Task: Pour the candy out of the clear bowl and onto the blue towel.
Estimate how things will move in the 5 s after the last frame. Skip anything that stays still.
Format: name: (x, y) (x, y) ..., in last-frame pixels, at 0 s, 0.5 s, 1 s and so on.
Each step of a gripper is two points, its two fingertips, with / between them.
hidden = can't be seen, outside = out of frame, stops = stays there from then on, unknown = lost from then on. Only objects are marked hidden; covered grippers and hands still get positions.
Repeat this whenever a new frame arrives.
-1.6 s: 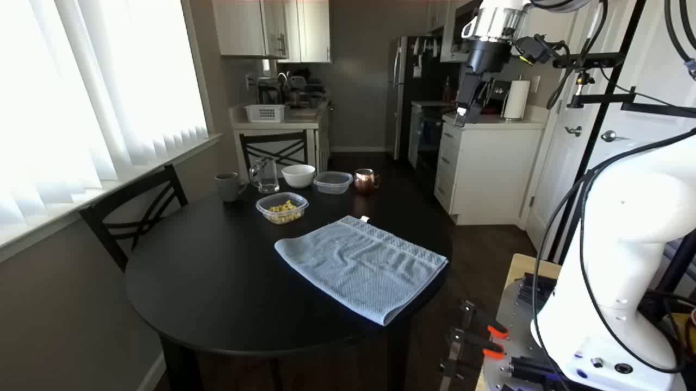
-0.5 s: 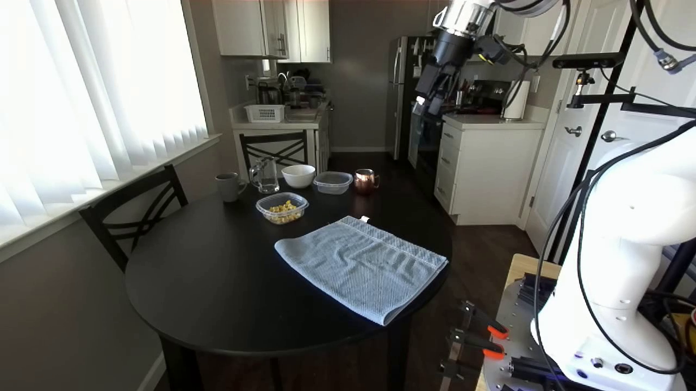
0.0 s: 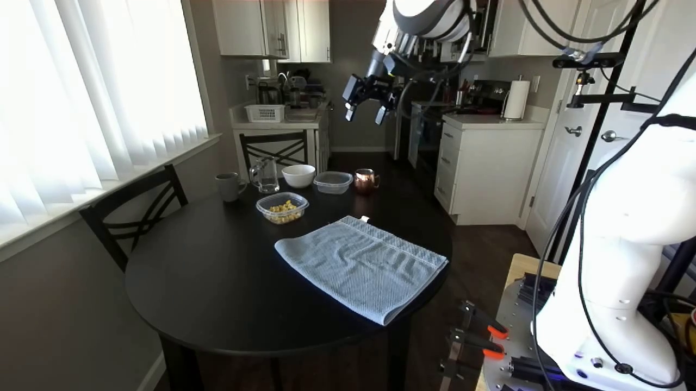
gripper: (378, 123)/(350, 120) (357, 133)/(328, 127) (348, 134)/(319, 124) (349, 134)/(320, 124) (334, 148)/(308, 139) (313, 181)/(293, 172) (306, 200)/(290, 190) (307, 208)/(295, 198) (305, 215)/(293, 206) (305, 208)/(299, 203) (298, 206)/(298, 205)

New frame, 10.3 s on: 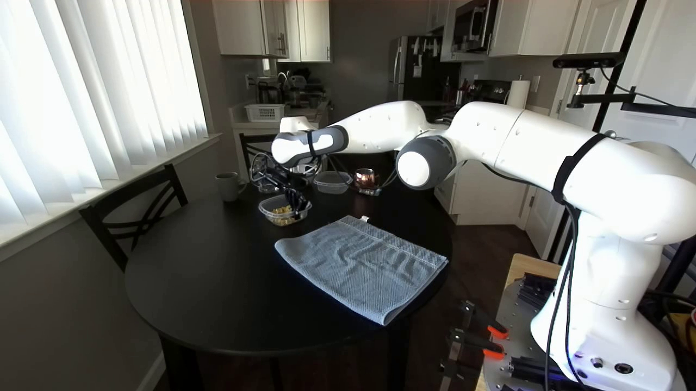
clear plastic bowl: (285, 210) (284, 205) (289, 195) (300, 190) (312, 185) (324, 195) (331, 205) (328, 214) (331, 219) (336, 223) (343, 226)
yellow wrapped candy: (285, 214) (285, 211) (290, 201) (301, 196) (313, 190) (324, 202) (329, 213) (325, 222) (328, 229) (332, 235) (335, 242)
gripper: (298, 219)/(296, 217) (295, 208)/(295, 208) (301, 198)/(300, 197) (313, 192)/(313, 192) (325, 180)/(324, 180) (341, 187)/(340, 188) (341, 199)/(341, 199) (337, 210)/(337, 211) (335, 213)/(334, 213) (339, 215)/(339, 215) (352, 213)/(352, 214)

